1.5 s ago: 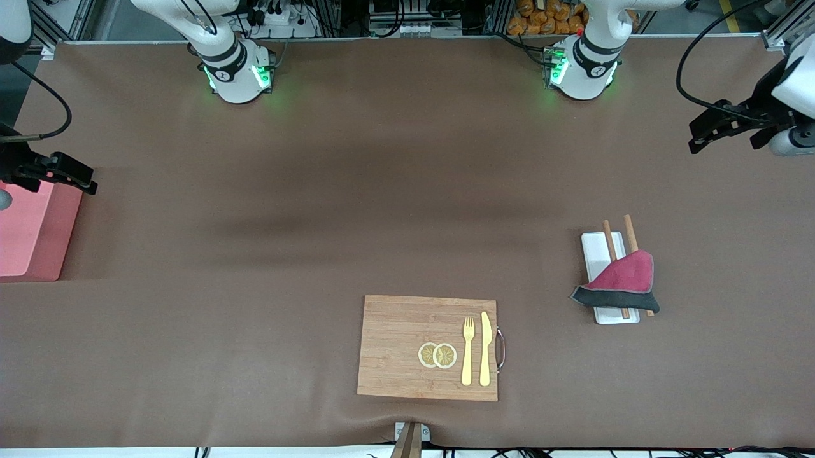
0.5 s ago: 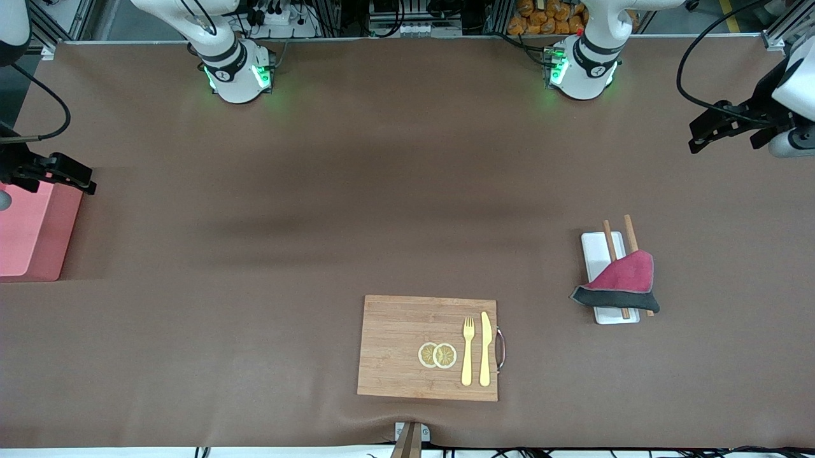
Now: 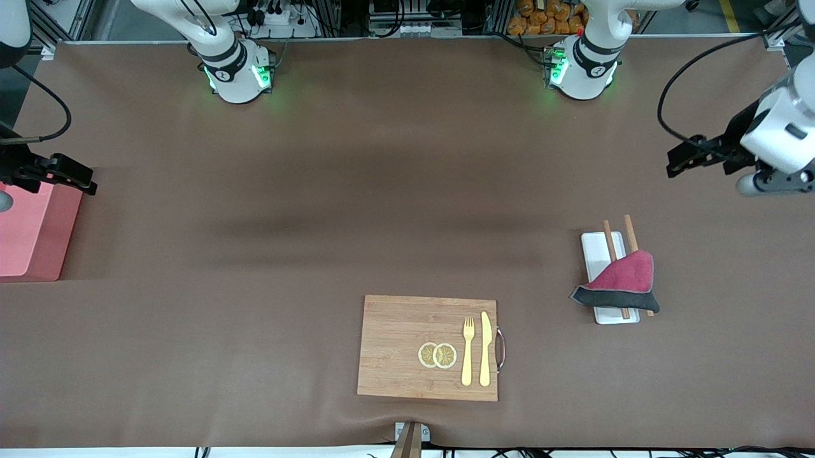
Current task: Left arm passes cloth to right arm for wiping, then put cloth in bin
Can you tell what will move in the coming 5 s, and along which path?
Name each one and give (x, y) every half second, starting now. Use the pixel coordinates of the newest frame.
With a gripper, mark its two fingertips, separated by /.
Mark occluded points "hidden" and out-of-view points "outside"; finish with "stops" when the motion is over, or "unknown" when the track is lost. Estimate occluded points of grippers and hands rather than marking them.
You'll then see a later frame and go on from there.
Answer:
pink and grey cloth: (620, 281) (620, 281) (620, 281) (620, 281) (620, 282) (620, 282) (620, 282) (610, 268) (560, 248) (485, 232) (408, 208)
robot's left gripper: (671, 173)/(723, 170) (649, 203)/(696, 199) (632, 221)/(677, 218) (627, 250)/(668, 246) (634, 267)/(670, 264) (639, 269)/(653, 268) (646, 271)/(647, 271) (640, 251)/(642, 251) (550, 225)/(552, 225) (483, 205)/(484, 205) (403, 183)/(404, 183)
robot's right gripper: (40, 188)/(93, 190) (41, 188)/(93, 190) (41, 189)/(93, 190) (40, 188)/(92, 190) (39, 188)/(91, 190) (39, 188)/(91, 190) (39, 188)/(91, 190) (40, 188)/(91, 190) (69, 165)/(110, 171) (122, 137)/(153, 159) (203, 138)/(228, 171)

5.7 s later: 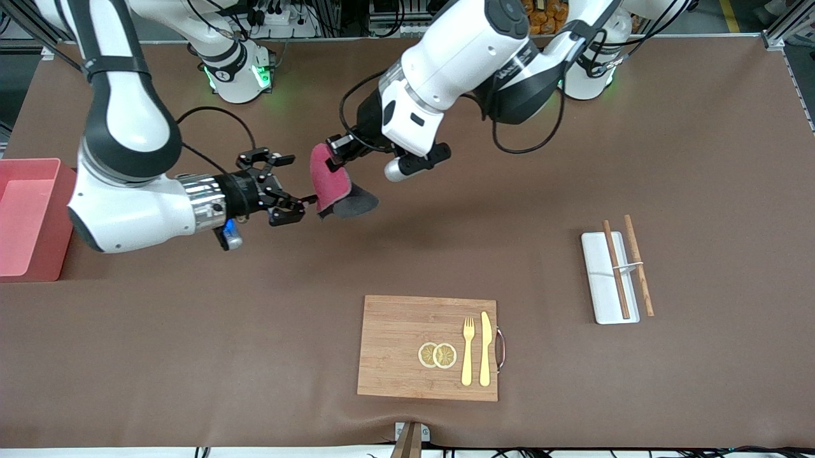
pink and grey cloth: (337, 187) (333, 193) (335, 189) (332, 203) (329, 223) (308, 244) (241, 260) (193, 259) (177, 265) (162, 270) (231, 261)
robot's left gripper: (329, 167)/(330, 167) (311, 172)/(312, 171) (309, 173)/(311, 172) (303, 173)/(313, 169) (330, 167)/(362, 152) (461, 178)/(499, 155) (554, 213)/(595, 191) (626, 226)/(672, 211) (671, 191)/(721, 181) (686, 180)/(740, 175) (696, 177)/(750, 174)
robot's right gripper: (296, 159)/(317, 196) (318, 159)/(337, 199) (334, 172)/(340, 186) (332, 186)/(333, 188) (327, 219)/(328, 220) (300, 248)/(302, 248) (232, 263)/(233, 263) (168, 265)/(169, 265) (88, 275)/(90, 274) (132, 282)/(134, 282) (231, 269)/(232, 269)

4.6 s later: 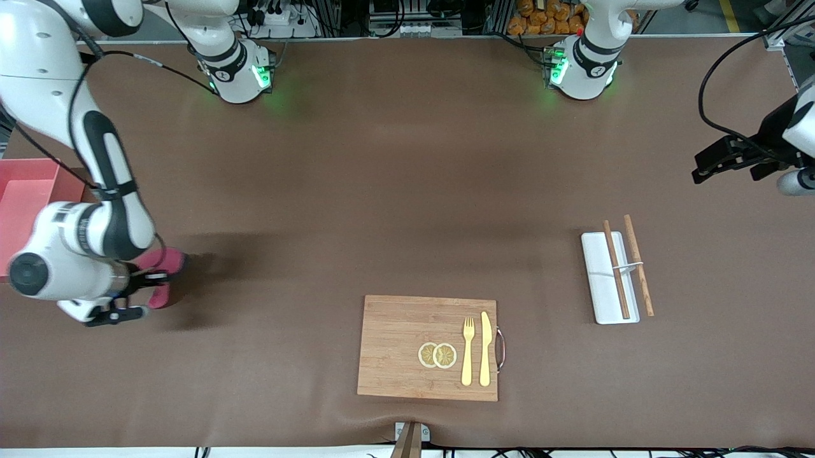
pink and grey cloth: (158, 271) (253, 258) (297, 246) (190, 242) (74, 227) hidden hidden (11, 233) stops
robot's right gripper: (157, 281)/(158, 281) (250, 265)/(252, 265) (300, 249)/(302, 249) (181, 250)/(182, 250) (63, 238)/(66, 238) outside outside outside/(1, 223) outside (21, 220)/(65, 215) (57, 192)/(101, 193)

